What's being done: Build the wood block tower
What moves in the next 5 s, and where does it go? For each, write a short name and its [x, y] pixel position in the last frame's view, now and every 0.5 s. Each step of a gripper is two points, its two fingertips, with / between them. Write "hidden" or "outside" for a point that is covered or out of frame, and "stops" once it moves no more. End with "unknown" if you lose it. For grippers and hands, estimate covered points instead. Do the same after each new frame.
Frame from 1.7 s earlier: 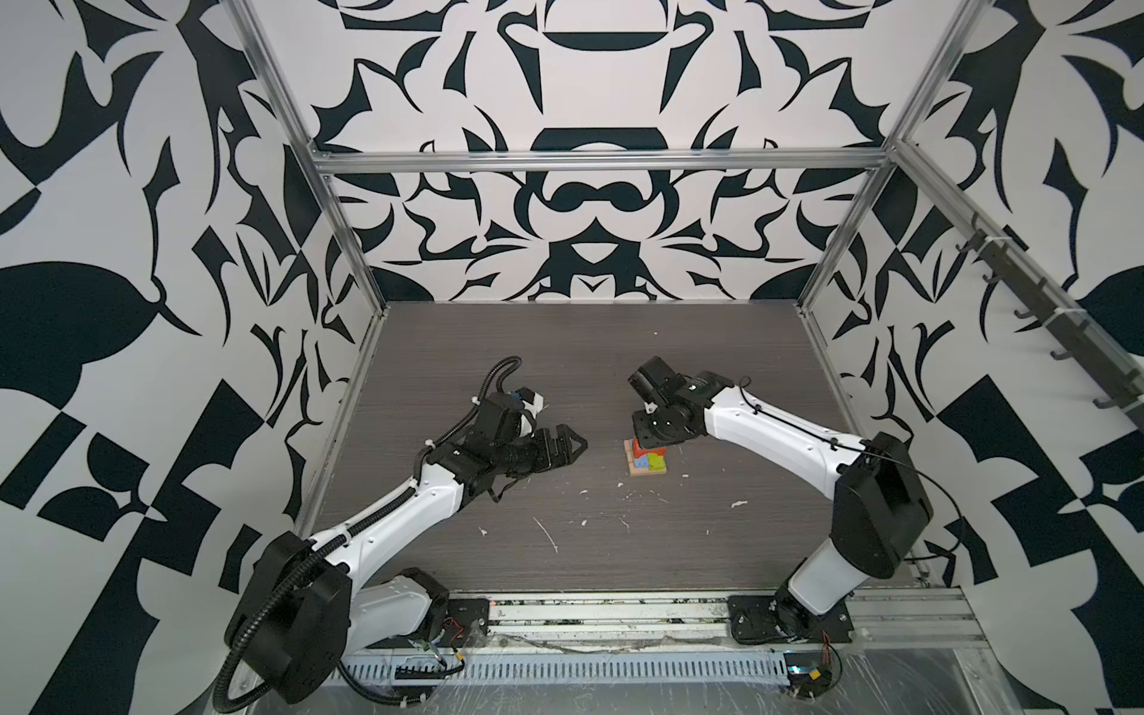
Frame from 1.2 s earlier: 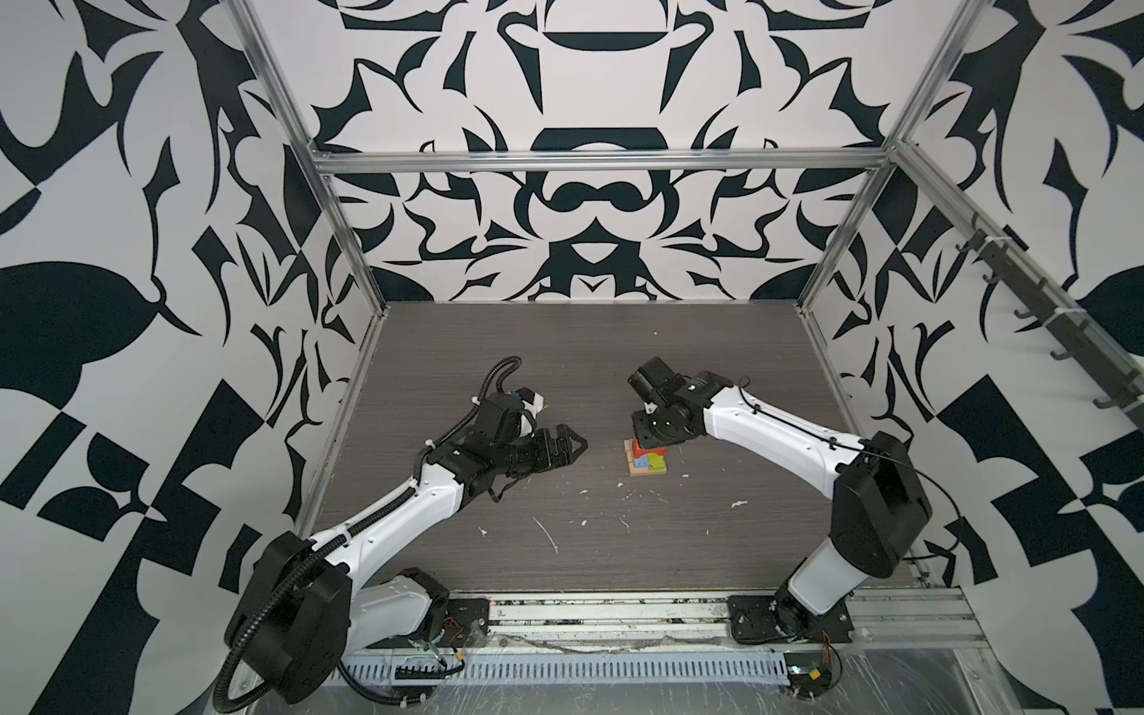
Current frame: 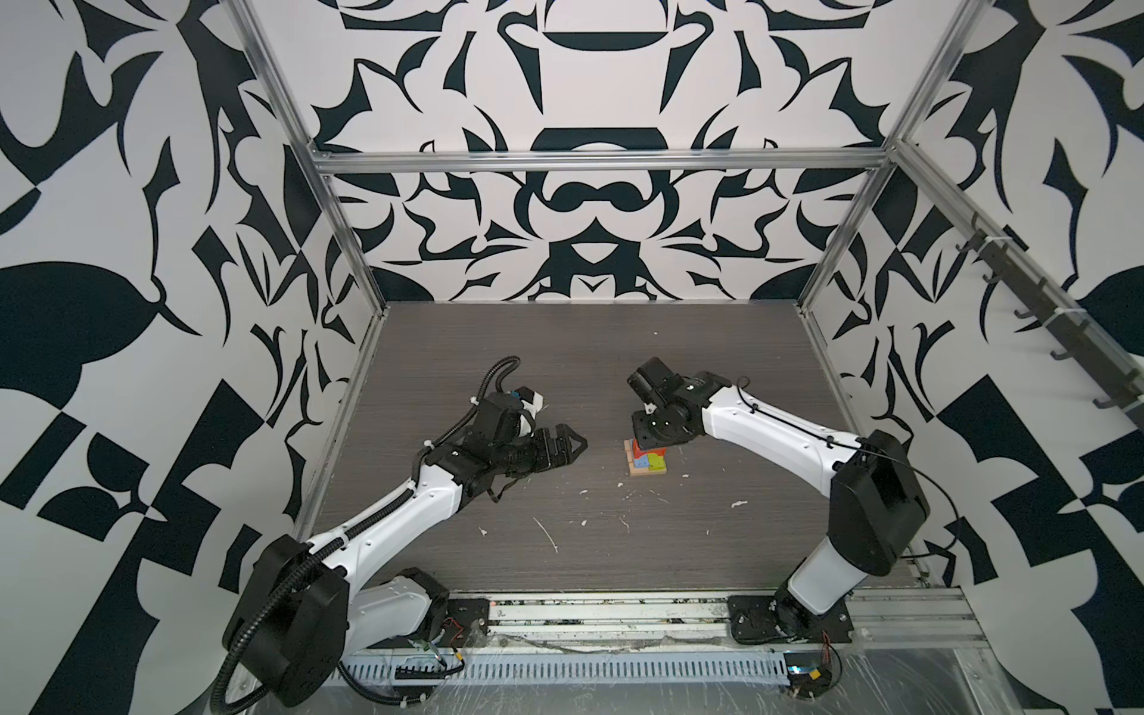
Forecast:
robot's left gripper: [552, 456]/[587, 445] [551, 457]/[586, 445] [537, 460]/[575, 447] [521, 457]/[560, 441] [506, 463]/[544, 445] [502, 470]/[540, 450] [502, 470]/[540, 451] [502, 470]/[541, 450] [504, 469]/[543, 450] [514, 465]/[550, 446] [526, 461]/[560, 445]
robot's right gripper: [639, 438]/[661, 435] [633, 438]/[666, 432] [628, 424]/[663, 417] [587, 427]/[616, 416] [552, 446]/[578, 437] [537, 460]/[561, 451] [540, 462]/[558, 455] [545, 460]/[559, 454] [552, 457]/[564, 452] [561, 431]/[574, 426] [580, 413]/[593, 409]

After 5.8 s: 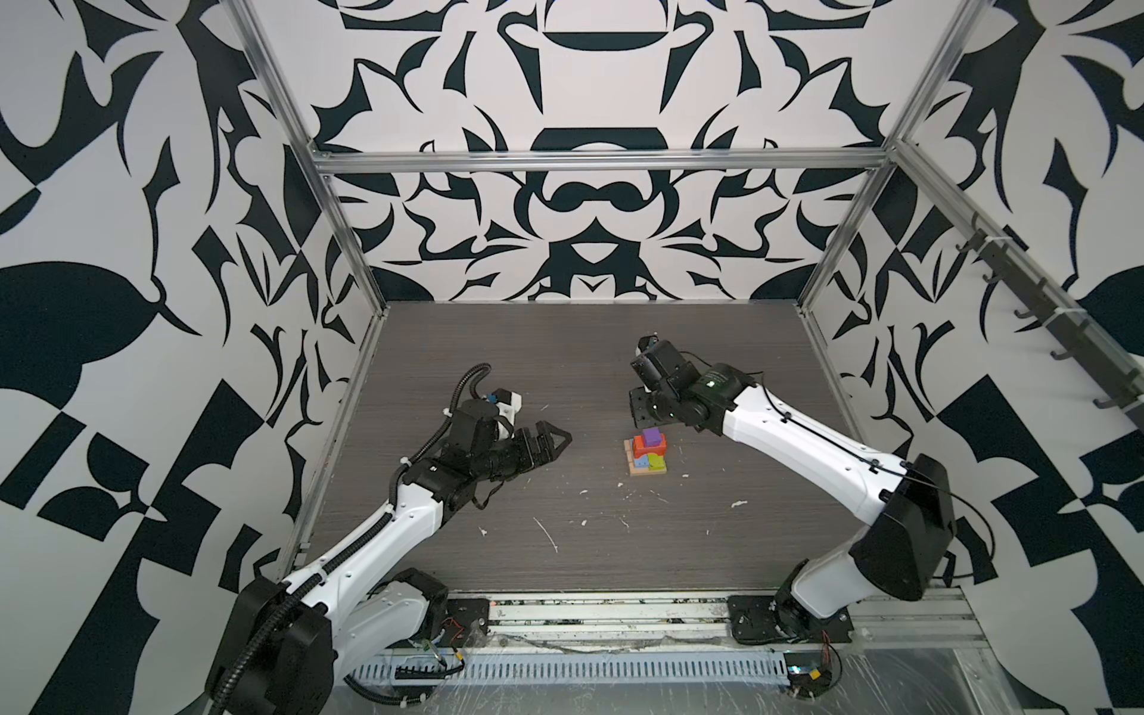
robot's right gripper: [637, 407]/[651, 405] [651, 412]/[665, 409] [650, 420]/[664, 418] [649, 430]/[662, 427] stops

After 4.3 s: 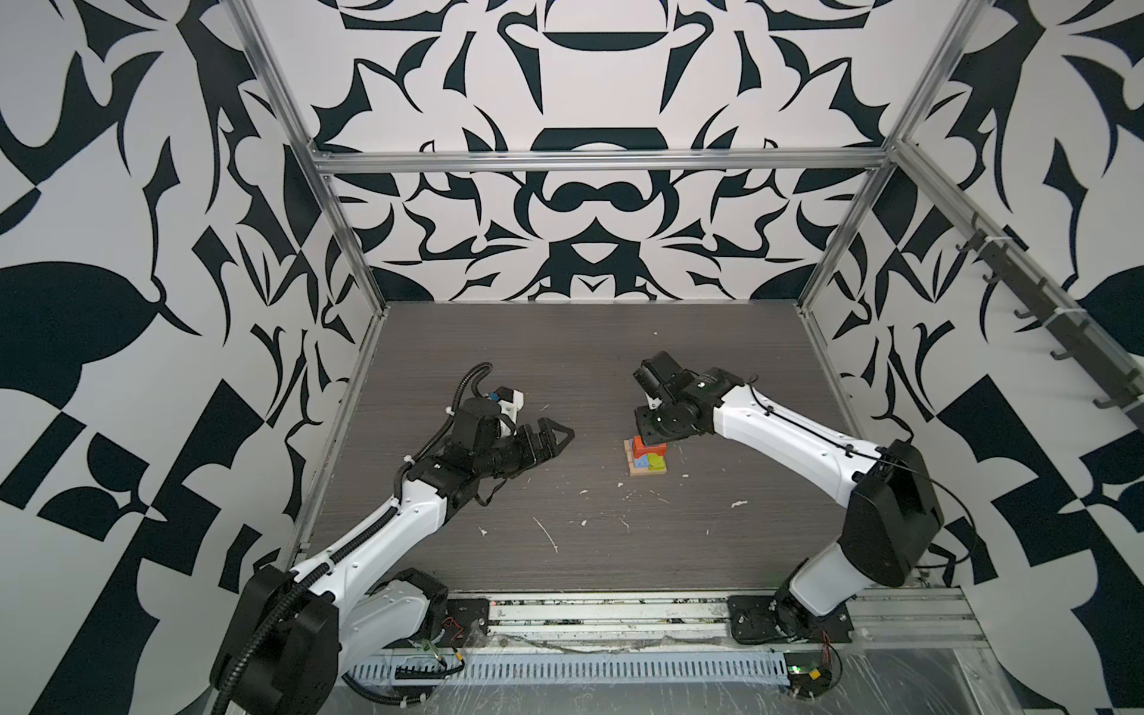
robot's left gripper: [543, 451]/[573, 434] [543, 451]/[573, 434] [542, 451]/[573, 434] [542, 450]/[573, 433] [539, 454]/[571, 438] [522, 421]/[561, 411] [471, 390]/[519, 384] [413, 425]/[459, 411] [407, 417]/[453, 406] [406, 419]/[451, 408] [398, 416]/[442, 401]
robot's right gripper: [644, 432]/[658, 429] [643, 432]/[658, 429] [643, 433]/[660, 430] [637, 433]/[663, 428] [629, 419]/[674, 410] [678, 390]/[728, 381] [733, 396]/[784, 397] [735, 422]/[781, 424] [729, 414]/[774, 414] stops

